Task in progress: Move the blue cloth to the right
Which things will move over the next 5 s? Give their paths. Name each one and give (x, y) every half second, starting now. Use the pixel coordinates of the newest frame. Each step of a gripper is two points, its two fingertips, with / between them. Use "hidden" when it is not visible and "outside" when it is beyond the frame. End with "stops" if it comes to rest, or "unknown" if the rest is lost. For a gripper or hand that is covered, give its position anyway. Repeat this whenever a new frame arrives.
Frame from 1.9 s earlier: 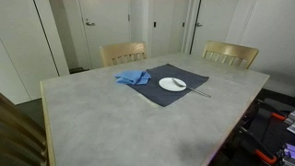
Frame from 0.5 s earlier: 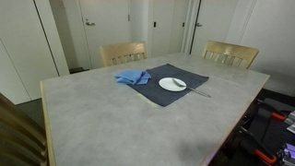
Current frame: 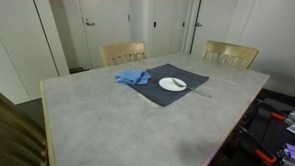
gripper: outside outside (225, 1)/outside (200, 8)/(197, 7) (180, 20)/(175, 18) (173, 31)/(168, 30) (173, 31)/(167, 31) (163, 41)/(157, 42) (151, 54)/(144, 56) (145, 67)/(138, 69) (143, 70)/(136, 71)

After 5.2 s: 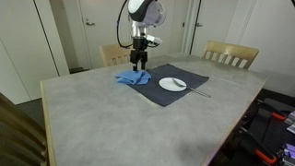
blue cloth: (133, 77) (133, 77) (133, 77) (132, 74) (131, 71) (141, 63) (159, 59) (168, 62) (174, 65) (180, 62) (186, 53)
gripper: (143, 70)/(136, 71) (142, 71)/(135, 73) (142, 74)/(137, 75) (139, 74)/(138, 74) (136, 67)/(135, 67) (146, 58)/(145, 58) (162, 53)/(161, 53) (171, 59)/(171, 59) (179, 60)/(178, 61) (182, 61)/(181, 62) (188, 49)/(187, 49)

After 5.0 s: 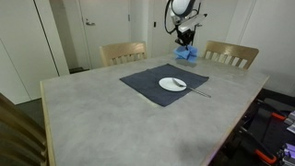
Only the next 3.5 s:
blue cloth: (186, 53) (184, 61) (182, 66) (178, 67) (174, 69) (171, 70) stops
gripper: (188, 49)/(187, 49) (185, 55)/(184, 56) (183, 62)/(182, 63) (177, 66)/(176, 67) (171, 64)/(165, 69) (167, 63)/(158, 68) (166, 59)/(156, 62) (164, 51)/(154, 52)

